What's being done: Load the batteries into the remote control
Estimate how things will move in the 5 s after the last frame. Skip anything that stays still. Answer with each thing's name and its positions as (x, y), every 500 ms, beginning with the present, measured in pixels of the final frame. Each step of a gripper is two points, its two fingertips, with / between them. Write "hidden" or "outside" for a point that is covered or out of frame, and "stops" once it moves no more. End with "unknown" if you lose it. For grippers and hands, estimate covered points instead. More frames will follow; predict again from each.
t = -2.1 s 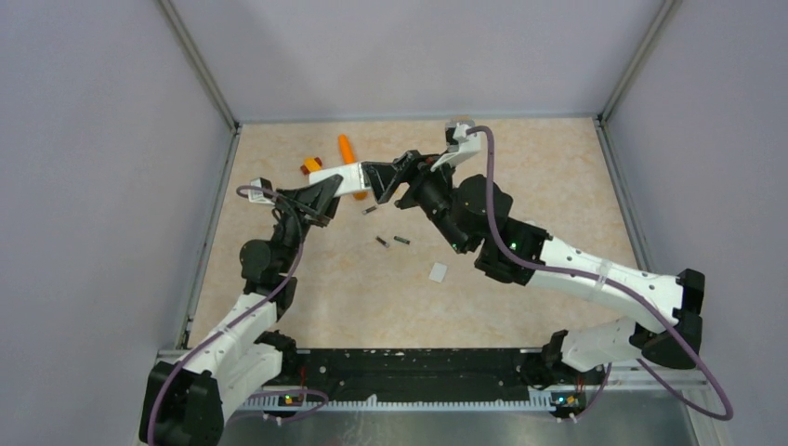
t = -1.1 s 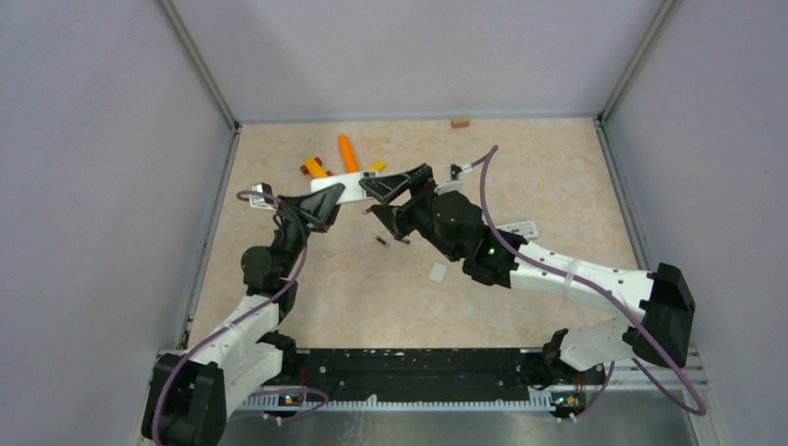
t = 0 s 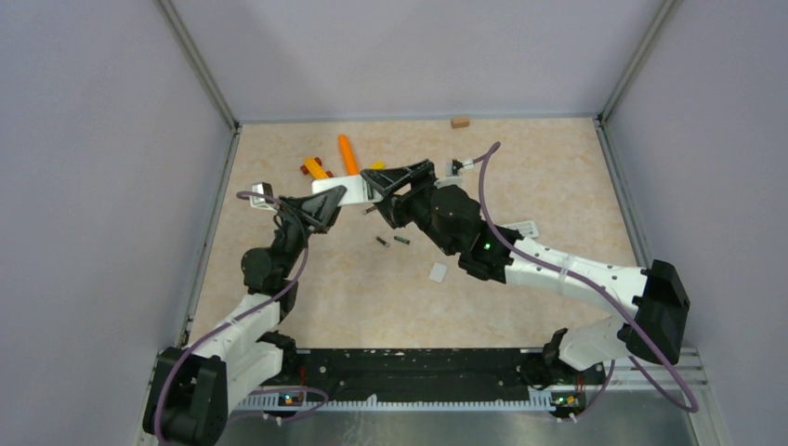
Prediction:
white remote control: (346, 190) (345, 190) (344, 189) (344, 189) (352, 190) (355, 191) (374, 194) (378, 201) (378, 203) (379, 216) (376, 219)
robot's left gripper: (345, 187)/(343, 186) (345, 187)/(343, 186) (345, 187)/(343, 186) (345, 186)/(343, 185) (351, 185)/(349, 184) (355, 187)/(352, 185) (375, 188)/(374, 187) (380, 196)/(378, 195) (378, 197)/(377, 196) (382, 211)/(381, 212) (379, 212)/(376, 216)
robot's right gripper: (364, 171)/(370, 190) (365, 171)/(369, 190) (365, 171)/(369, 189) (366, 175)/(368, 187) (365, 167)/(369, 188) (395, 162)/(400, 179) (390, 196)/(404, 194) (400, 205)/(405, 202) (400, 205)/(402, 203) (390, 225)/(398, 213) (382, 222)/(383, 220)

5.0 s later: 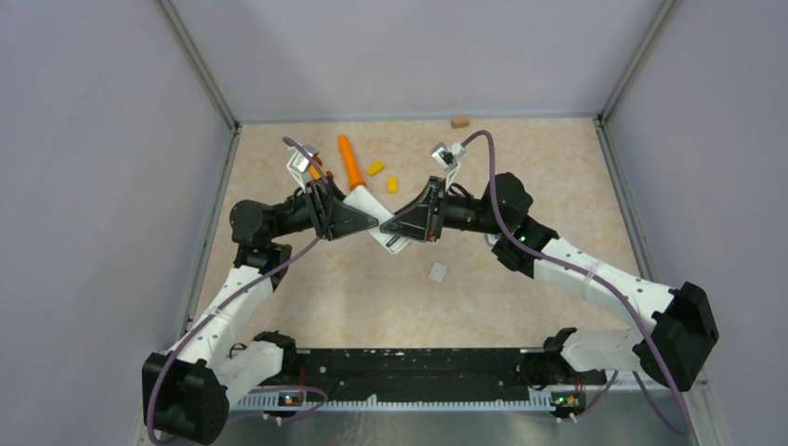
white remote control: (376, 219) (378, 205) (379, 201) (340, 214) (313, 212) (305, 212) (305, 212) (317, 212) (326, 208) (327, 208) (349, 213)
small dark battery: hidden (382, 241) (382, 241) (382, 241) (382, 241) hidden hidden hidden hidden (461, 264) hidden
robot's left gripper: (379, 215)/(377, 219) (378, 195)/(376, 195) (379, 192)/(380, 192) (336, 208)/(341, 206) (304, 209)/(309, 206) (297, 208)/(302, 204) (298, 207)/(303, 204) (313, 208)/(319, 205) (322, 204)/(327, 201) (322, 204)/(328, 202) (343, 207)/(348, 205)
robot's right gripper: (382, 224)/(383, 222) (383, 207)/(383, 207) (381, 212)/(391, 210) (404, 217)/(415, 213) (372, 239)/(384, 228) (375, 246)/(384, 239) (387, 241)/(388, 241) (452, 245)/(453, 246) (463, 254)/(465, 256) (457, 247)/(469, 267) (447, 242)/(467, 229)

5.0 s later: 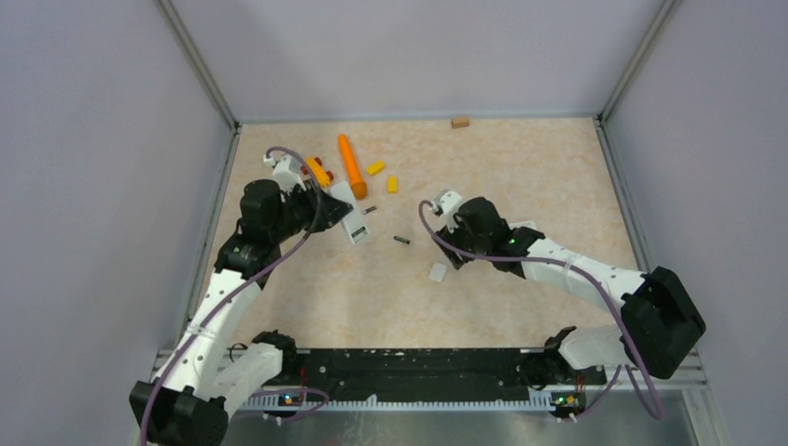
white remote control: (350, 213) (348, 210) (346, 208) (348, 208) (370, 221) (387, 232) stops
small dark battery: hidden hidden hidden hidden (417, 230) (398, 252) stops
robot's left gripper: (346, 207)/(350, 206) (347, 203)/(350, 202) (342, 201)/(346, 199) (343, 202)/(346, 201) (366, 213)/(369, 212) (390, 226)/(392, 225) stops
robot's right gripper: (447, 252)/(464, 235) (459, 279)/(462, 261) (457, 272)/(457, 259) (457, 263)/(457, 262) (425, 227)/(425, 226) (390, 259)/(390, 258) (387, 265)/(387, 264) (386, 265)/(386, 263) (388, 267)/(388, 261) (391, 277)/(389, 247) (403, 226)/(433, 209)

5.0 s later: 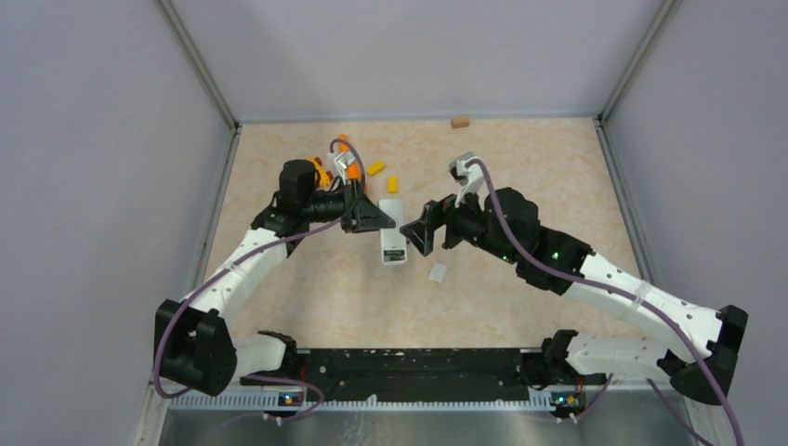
white remote control: (392, 232) (390, 229) (390, 228) (390, 228) (390, 227) (390, 226) (383, 214) (356, 203) (347, 213) stops
small dark battery: (394, 256) (393, 254) hidden hidden hidden hidden (387, 237) (368, 225) (361, 232) stops
robot's left gripper: (393, 224)/(395, 223) (393, 221)/(395, 219) (393, 220)/(394, 218) (393, 220)/(395, 218) (393, 219)/(395, 217) (392, 217)/(394, 215) (384, 206)/(386, 205) (352, 194)/(356, 193) (340, 212)/(344, 210) (339, 212)/(342, 209) (334, 210)/(337, 207)
robot's right gripper: (402, 226)/(433, 208) (384, 241)/(406, 243) (379, 249)/(398, 250) (381, 252)/(395, 251) (384, 251)/(395, 250) (383, 249)/(396, 246) (394, 239)/(411, 234) (416, 243)/(440, 228) (428, 277)/(447, 251) (436, 282)/(447, 263) (436, 285)/(445, 267)

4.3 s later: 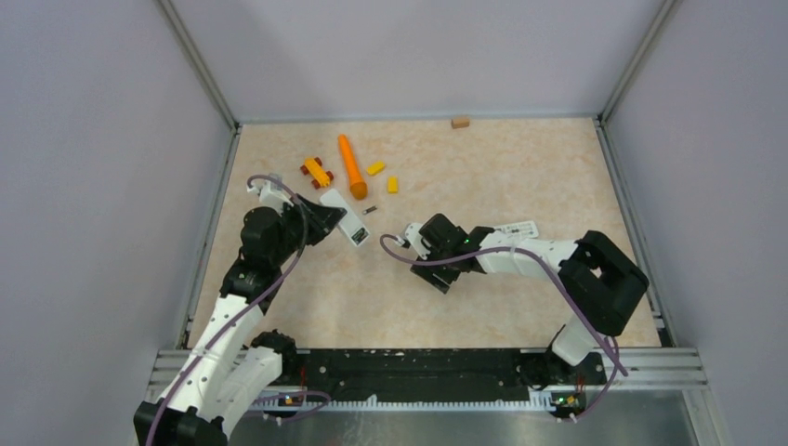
white remote control: (345, 217) (344, 216) (343, 216) (342, 216) (348, 209) (357, 204) stops
small dark battery: (359, 235) (358, 235) (357, 235) (356, 234) (363, 227) (371, 223) (374, 225) hidden hidden hidden hidden
white battery cover: (437, 272) hidden hidden hidden (406, 239) (392, 234) (378, 228) stops
robot's left gripper: (340, 212)/(343, 209) (336, 210)/(340, 207) (334, 209)/(337, 207) (334, 209)/(338, 207) (342, 202)/(346, 200) (356, 197)/(359, 196) stops
robot's right gripper: (436, 284)/(447, 264) (435, 283)/(445, 265) (437, 288)/(446, 267) (437, 282)/(444, 268) (418, 253)/(426, 238) (390, 247)/(401, 234) (379, 237)/(391, 224) stops

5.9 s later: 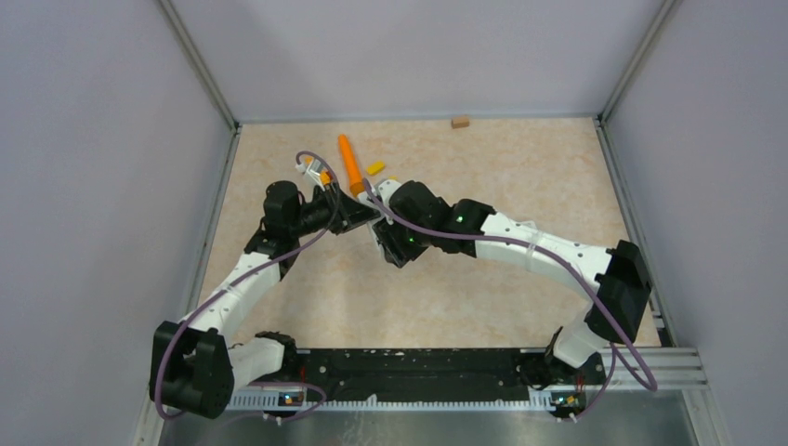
white remote control: (377, 225) (378, 241) (379, 258) (369, 261) (363, 263) (370, 265) stops
white battery cover: hidden hidden (394, 275) (426, 289) (446, 298) (446, 298) (446, 298) (446, 298) (446, 298) hidden hidden
robot's left gripper: (378, 215)/(380, 213) (377, 218)/(380, 216) (376, 249)/(378, 246) (367, 257)/(370, 254) (353, 260)/(355, 256) (371, 262)/(372, 257) (354, 275)/(364, 246) (335, 275)/(351, 249) (330, 262)/(343, 241) (340, 262)/(353, 246) (368, 263)/(381, 251)
robot's right gripper: (387, 257)/(399, 246) (387, 257)/(399, 248) (399, 276)/(411, 268) (397, 269)/(410, 261) (420, 277)/(449, 268) (432, 291)/(460, 277) (431, 295)/(457, 277) (437, 305)/(456, 285) (438, 302)/(451, 287) (439, 304)/(450, 292) (415, 283)/(426, 271)

